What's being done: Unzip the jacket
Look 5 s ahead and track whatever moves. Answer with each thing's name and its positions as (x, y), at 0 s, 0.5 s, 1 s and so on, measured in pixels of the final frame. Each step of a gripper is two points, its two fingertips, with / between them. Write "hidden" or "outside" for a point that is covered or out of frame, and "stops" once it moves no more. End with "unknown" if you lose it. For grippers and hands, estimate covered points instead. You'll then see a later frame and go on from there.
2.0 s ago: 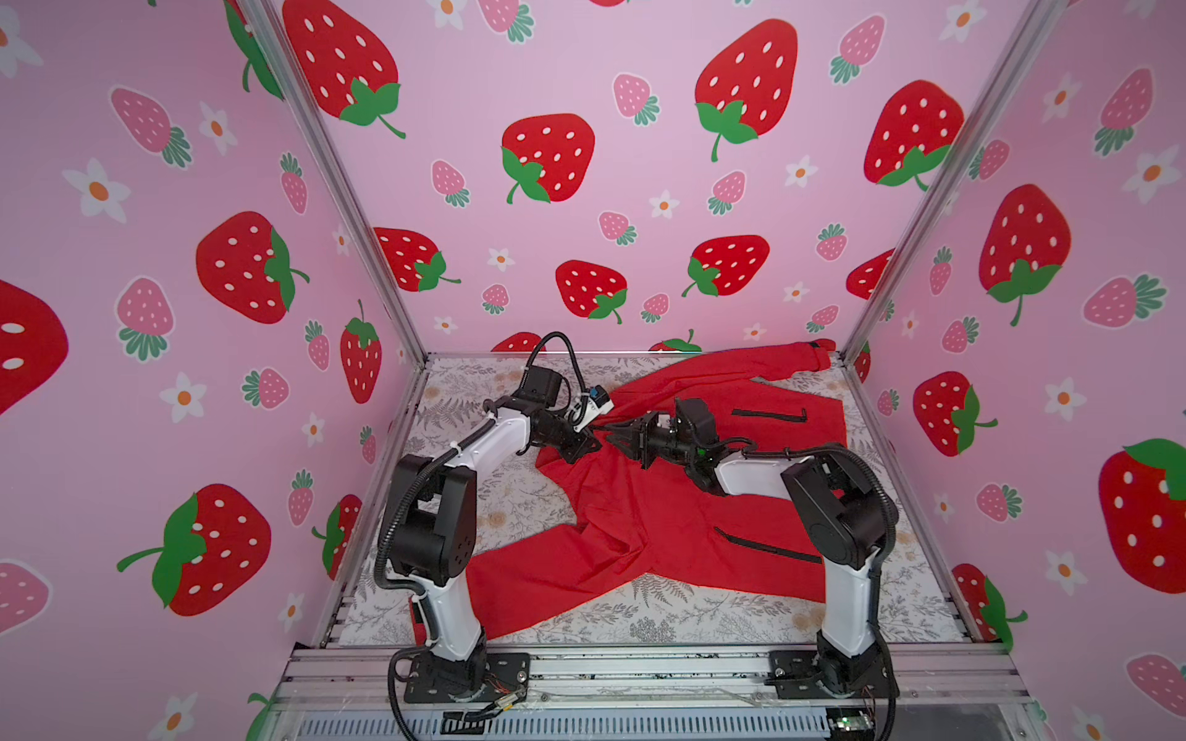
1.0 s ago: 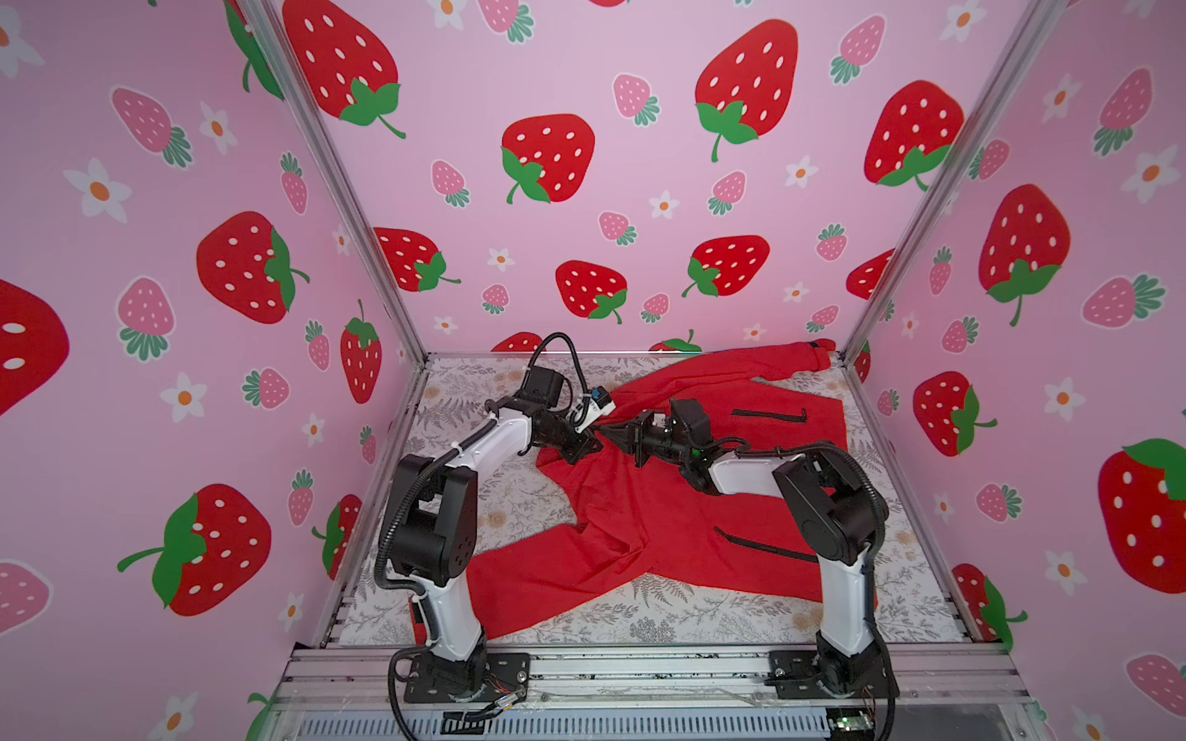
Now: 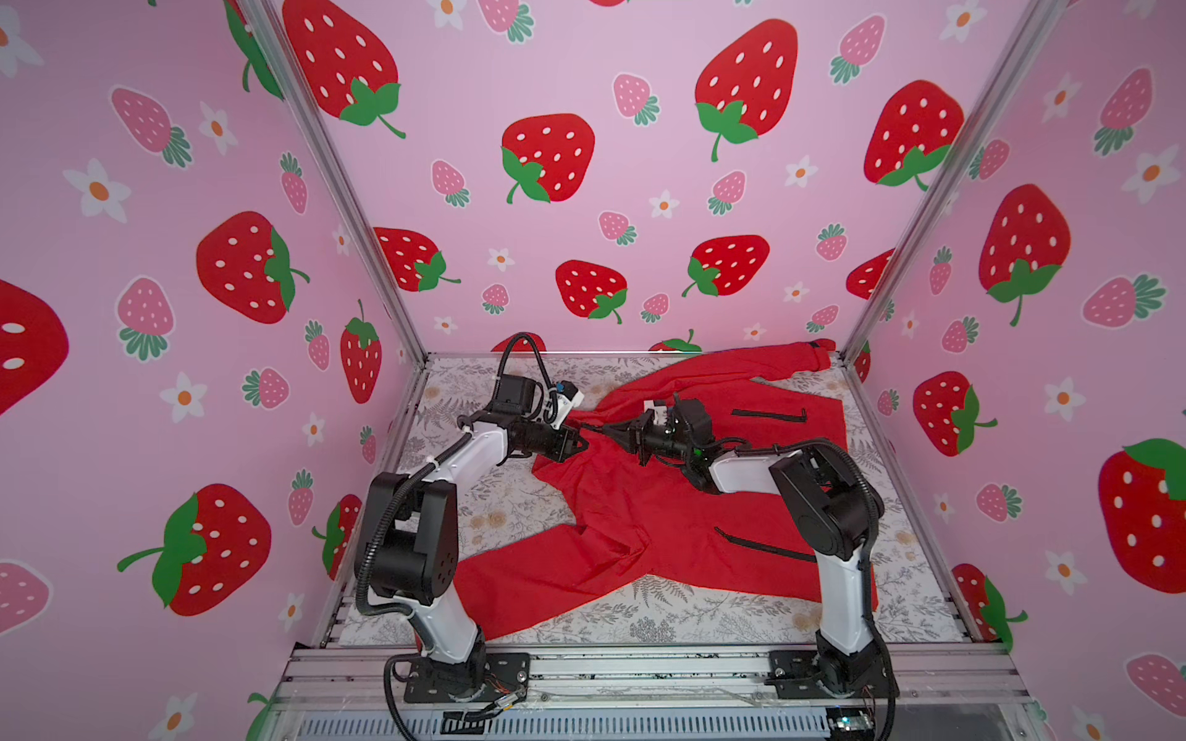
red zip jacket: (673, 493) (667, 493) (663, 492) (649, 477) (649, 476) (640, 473) (633, 470) (631, 469) (627, 468) (623, 466) (615, 461)
robot's left gripper: (585, 444)/(585, 444) (571, 439)/(571, 439) (569, 424)/(569, 424) (572, 379)/(572, 379) (568, 380)/(569, 380) (559, 372)/(560, 372) (554, 368)/(554, 368) (552, 366)/(552, 366) (548, 362)/(548, 363) (544, 358)/(544, 358) (535, 359)/(535, 359)
robot's right gripper: (607, 427)/(607, 427) (622, 427)/(622, 427) (635, 424)/(635, 424) (638, 389)/(638, 389) (638, 396)/(638, 396) (646, 400)/(646, 400) (654, 404)/(654, 404) (660, 408)/(661, 408) (668, 412)/(668, 412) (675, 416)/(676, 416) (684, 425)/(684, 425)

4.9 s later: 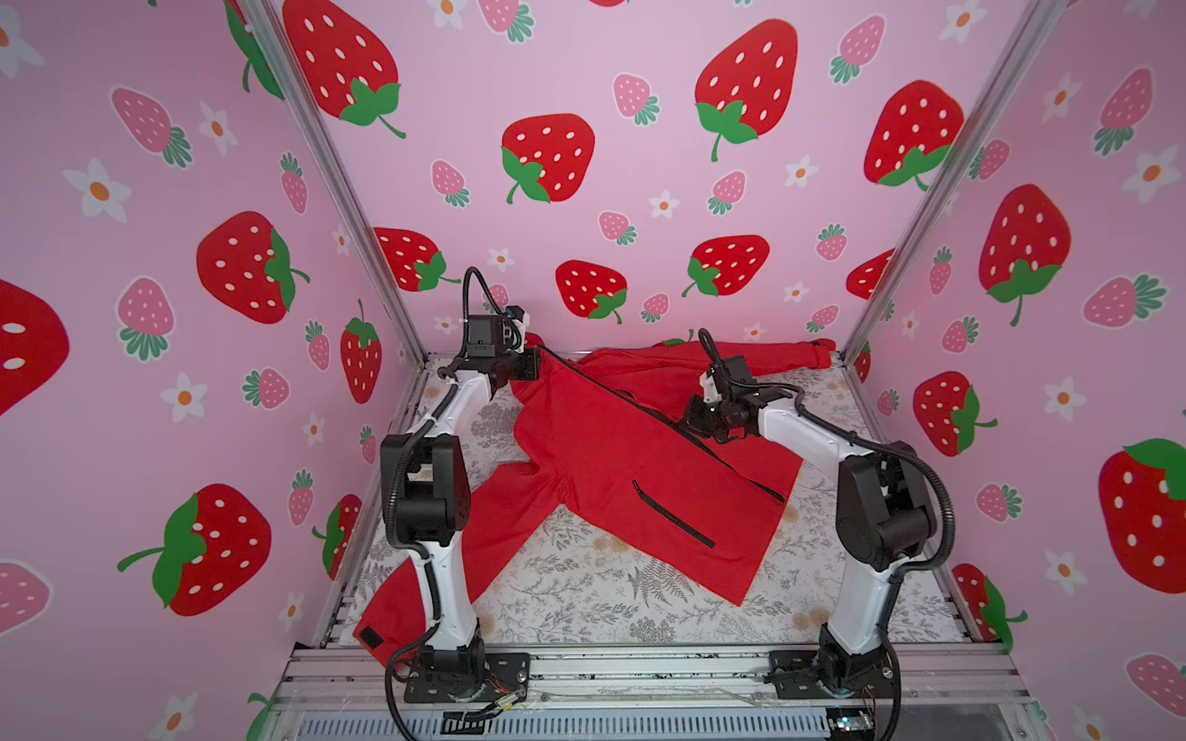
robot's left gripper: (536, 357)/(536, 357) (531, 357)/(532, 357) (524, 357)/(524, 357) (522, 356)/(522, 356) (521, 356)/(521, 356) (517, 356)/(518, 356) (516, 355)/(516, 355) (515, 355)/(515, 355) stops
robot's right gripper: (683, 424)/(683, 424) (690, 427)/(690, 428) (696, 429)/(696, 429) (707, 432)/(707, 432) (715, 436)/(715, 436) (722, 439)/(722, 440) (732, 446)/(732, 446) (745, 456)/(746, 456) (758, 467)/(758, 467) (769, 477)/(769, 477) (777, 483)/(777, 483)

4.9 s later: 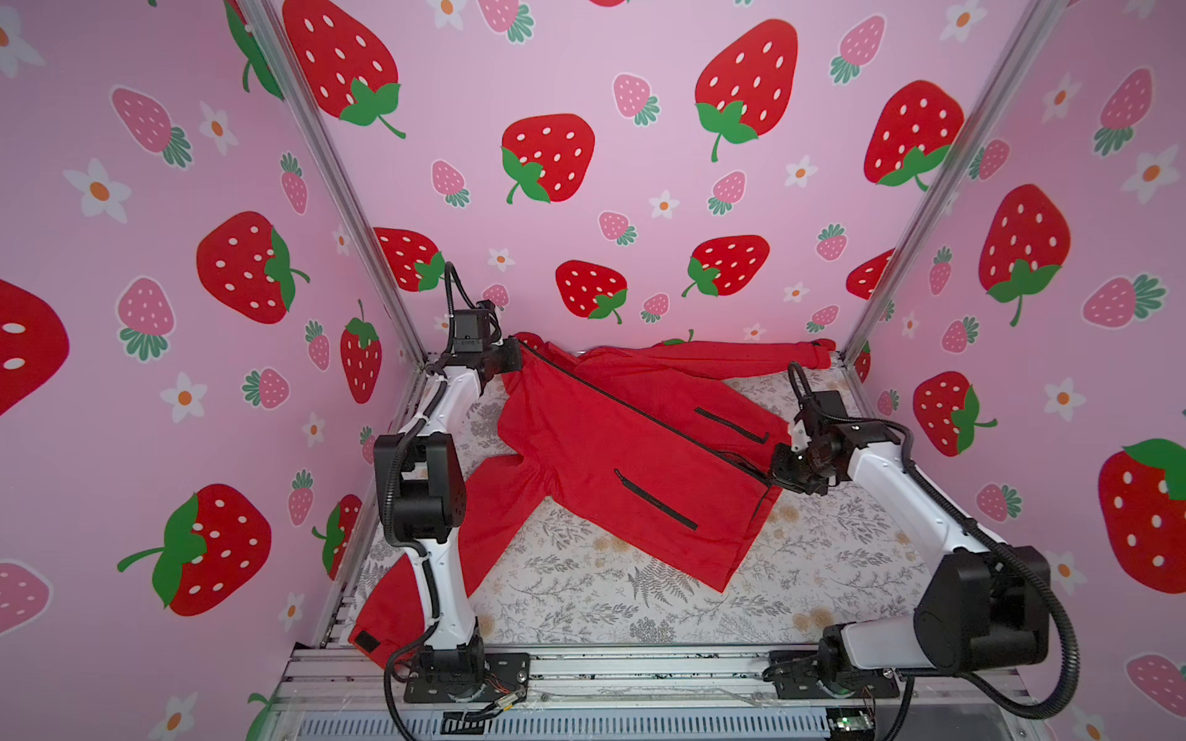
robot's left gripper: (509, 351)/(509, 351) (497, 348)/(497, 348) (497, 347)/(497, 347) (509, 342)/(509, 341) (507, 346)/(507, 346) (501, 342)/(502, 342) (501, 372)/(515, 369) (488, 465)/(503, 439) (522, 522)/(535, 485) (525, 530)/(527, 488) (522, 524)/(523, 509)
robot's right gripper: (775, 481)/(775, 481) (781, 489)/(781, 489) (786, 485)/(786, 485) (800, 469)/(800, 469) (816, 476)/(816, 476) (828, 473)/(828, 473) (812, 437)/(832, 458) (771, 379)/(800, 381) (767, 380)/(797, 375) (763, 387)/(793, 381) (750, 403)/(777, 394)

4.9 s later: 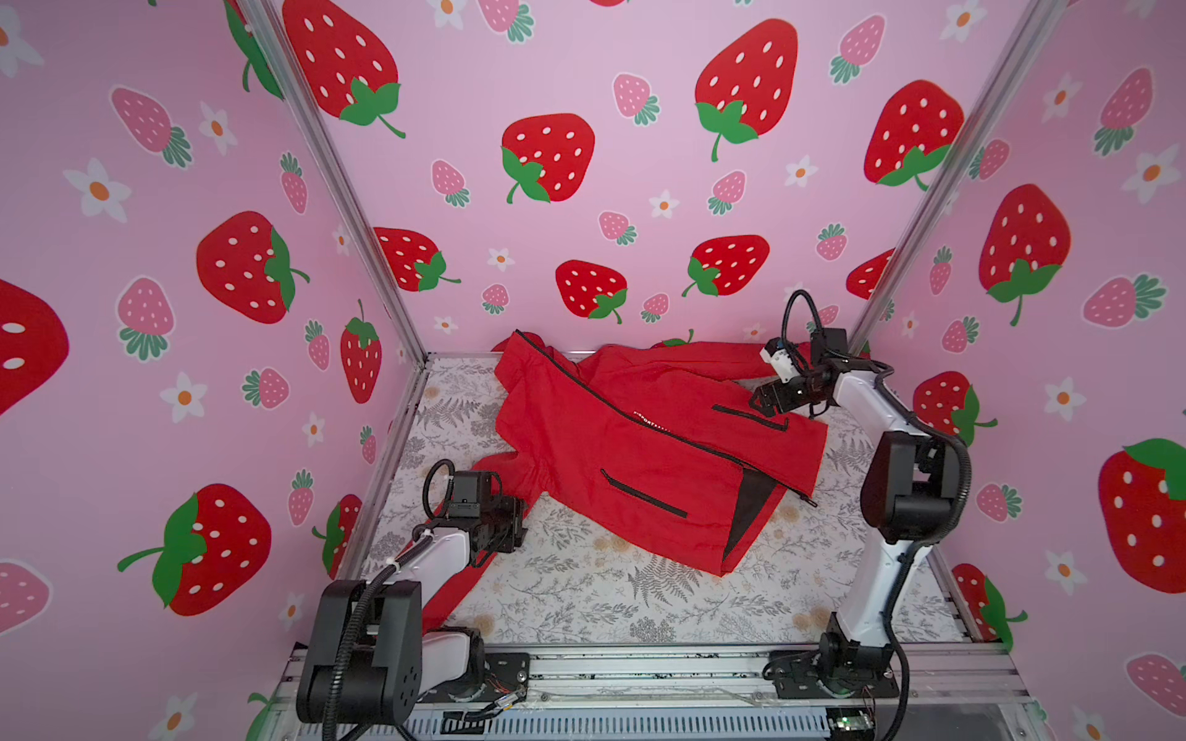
red zip jacket: (610, 458) (612, 453) (617, 448) (624, 438) (639, 428) (634, 432) (634, 432) (633, 432) (628, 436) (624, 443) (623, 446)
robot's left gripper: (523, 527)/(524, 506) (504, 488)/(504, 488) (489, 453)/(489, 453) (482, 405)/(482, 405) (486, 355)/(494, 348) (468, 417)/(488, 395) (522, 491)/(544, 471) (542, 493)/(554, 483) (525, 484)/(525, 484) (504, 501)/(519, 487) (519, 490)/(542, 482)
robot's right gripper: (750, 401)/(777, 393) (746, 401)/(772, 392) (751, 403)/(766, 398) (764, 426)/(764, 426) (761, 454)/(761, 454) (736, 451)/(737, 451) (747, 445)/(747, 445) (750, 450)/(750, 450) (771, 461)/(771, 461) (758, 469)/(783, 479) (718, 467)/(743, 464)

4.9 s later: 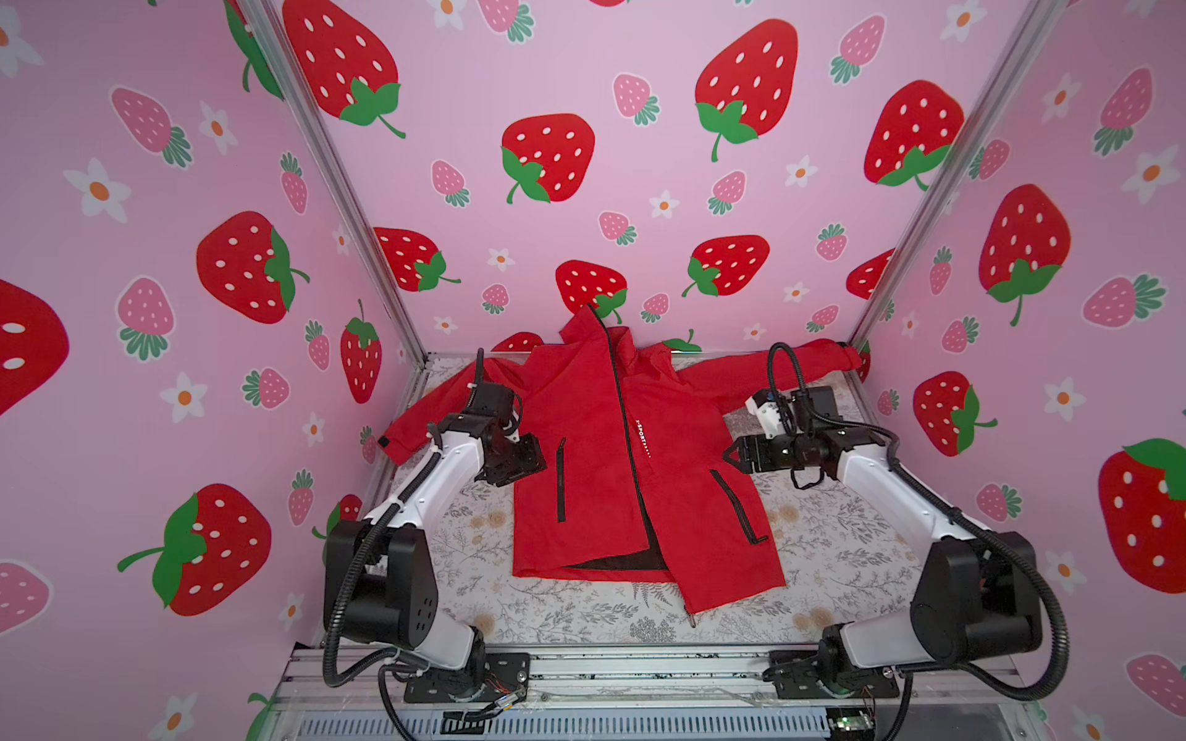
robot's left gripper: (520, 472)/(543, 463) (528, 507)/(550, 499) (535, 514)/(553, 509) (540, 514)/(541, 514) (537, 506)/(537, 506) (531, 501)/(531, 501) (532, 503)/(532, 503) (531, 503)/(531, 503) (525, 502)/(525, 502) (510, 516)/(511, 516) (458, 458)/(489, 441)
robot's right gripper: (725, 455)/(750, 454) (713, 478)/(739, 473) (713, 482)/(740, 476) (716, 480)/(742, 473) (721, 487)/(746, 479) (718, 500)/(733, 495) (713, 501)/(722, 499) (711, 506)/(719, 504) (722, 502)/(723, 502) (756, 487)/(756, 487) (772, 429)/(813, 437)

